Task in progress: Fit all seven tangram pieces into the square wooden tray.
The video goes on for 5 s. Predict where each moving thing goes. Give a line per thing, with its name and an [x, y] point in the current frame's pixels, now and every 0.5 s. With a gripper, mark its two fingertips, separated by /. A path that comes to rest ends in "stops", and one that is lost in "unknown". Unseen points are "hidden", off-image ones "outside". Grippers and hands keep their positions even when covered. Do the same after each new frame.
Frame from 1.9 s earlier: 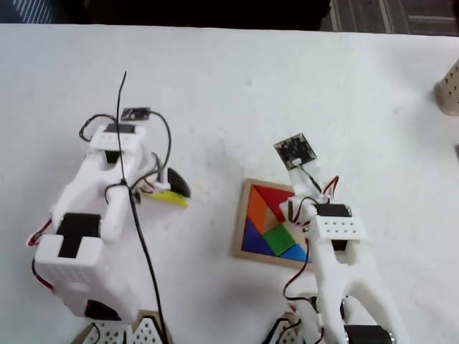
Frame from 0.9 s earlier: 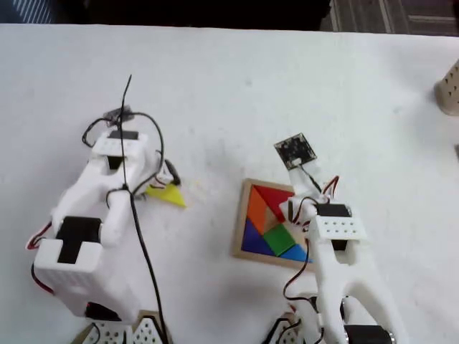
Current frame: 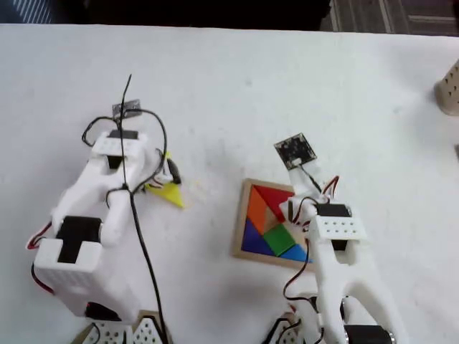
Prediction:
yellow triangle tangram piece: [166, 183] [168, 178] [175, 179] [197, 186] [212, 189] [212, 186] [212, 186] [215, 180] [216, 171] [215, 162] [215, 161]
left gripper: [179, 183]/[143, 191] [165, 174]/[148, 177] [173, 174]/[156, 176] [200, 183]/[182, 180] [215, 188]/[196, 184] [238, 191]/[192, 183] [229, 193]/[196, 185] [234, 183]/[200, 177] [230, 177]/[202, 173] [225, 167]/[200, 165] [235, 157]/[196, 159]

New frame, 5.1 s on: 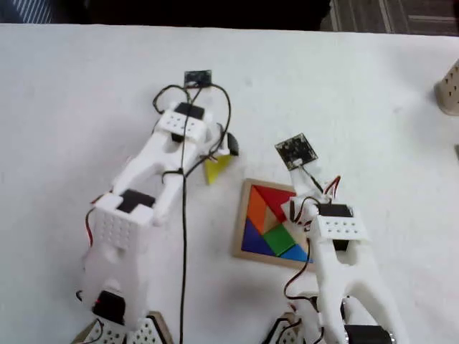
yellow triangle tangram piece: [215, 161] [214, 161] [212, 161] [209, 157] [207, 156] [209, 161] [208, 161] [205, 153] [199, 140] [197, 129] [205, 127]
left gripper: [237, 156]/[195, 158] [236, 158]/[197, 158] [233, 159]/[198, 157] [224, 154]/[197, 152] [213, 148]/[197, 146] [211, 149]/[196, 146] [225, 162]/[194, 155] [226, 164]/[196, 156] [213, 150]/[195, 145] [204, 134]/[187, 131] [212, 125]/[188, 120]

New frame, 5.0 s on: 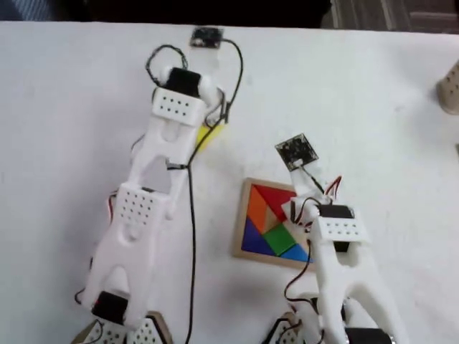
yellow triangle tangram piece: [205, 127] [205, 127] [205, 127] [205, 127] [205, 127] [205, 127] [205, 127] [205, 127] [205, 127] [201, 133] [195, 134]
left gripper: [212, 125]/[188, 120] [217, 131]/[192, 123] [190, 118]/[174, 115] [179, 109]/[162, 106] [179, 122]/[163, 118] [119, 122]/[103, 123] [105, 133]/[89, 135] [98, 166]/[81, 168] [97, 166]/[80, 168] [97, 166]/[80, 168] [91, 166]/[75, 169]
right gripper: [301, 209]/[315, 203] [300, 210]/[314, 204] [300, 210]/[314, 204] [300, 210]/[314, 204] [300, 209]/[314, 203] [304, 183]/[319, 178] [257, 142]/[273, 138] [242, 118]/[257, 115] [231, 120]/[246, 115] [220, 128]/[236, 126] [207, 134]/[222, 130]

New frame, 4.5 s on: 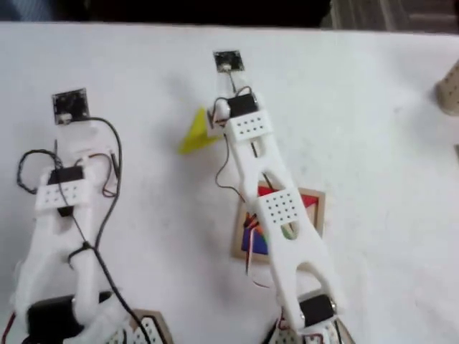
yellow triangle tangram piece: [201, 133] [195, 134] [188, 135] [182, 136] [178, 137] [180, 137] [180, 137] [181, 138] [186, 144] [195, 156] [202, 168]
left gripper: [97, 166]/[80, 168] [91, 166]/[75, 169] [86, 166]/[70, 170] [80, 166]/[65, 171] [80, 166]/[64, 170] [80, 166]/[64, 170] [80, 166]/[64, 170] [80, 167]/[64, 171] stops
right gripper: [220, 128]/[236, 126] [207, 134]/[222, 130] [194, 139]/[208, 133] [181, 144]/[194, 137] [167, 145]/[181, 137] [173, 139]/[186, 131] [179, 136]/[193, 129] [172, 132]/[186, 124] [182, 146]/[196, 138] [184, 160]/[198, 151] [189, 173]/[202, 163]

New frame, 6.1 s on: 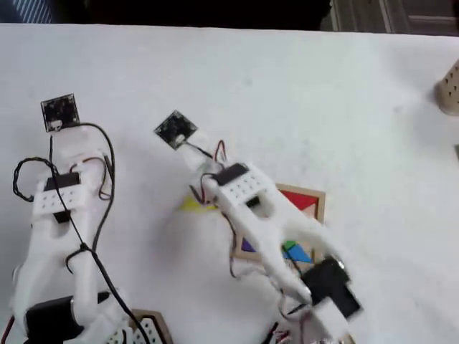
left gripper: [90, 168]/[74, 171] [132, 171]/[116, 168] [207, 200]/[194, 188] [228, 214]/[202, 184] [225, 202]/[195, 178] [228, 210]/[188, 179] [228, 209]/[187, 179] [224, 209]/[191, 182] [215, 198]/[194, 181] [211, 193]/[194, 180] [213, 196]/[192, 180]
right gripper: [212, 195]/[223, 183] [256, 190]/[270, 182] [311, 214]/[327, 211] stops

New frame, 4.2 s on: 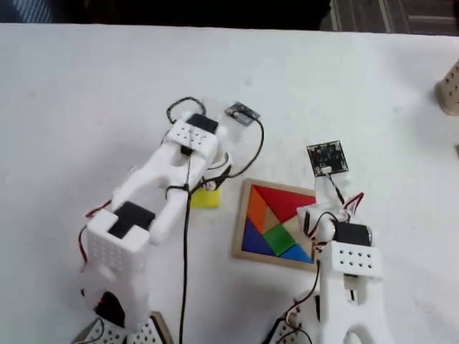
yellow triangle tangram piece: [203, 192] [202, 193] [202, 194] [201, 194] [199, 192] [198, 191] [197, 190] [199, 189] [201, 188] [203, 182] [205, 175]
left gripper: [209, 191]/[195, 181] [212, 194]/[193, 180] [214, 198]/[191, 180] [216, 201]/[190, 179] [215, 205]/[187, 180] [215, 209]/[185, 180] [214, 210]/[184, 181] [214, 207]/[186, 182] [214, 204]/[187, 183] [221, 191]/[187, 178] [230, 174]/[187, 172]

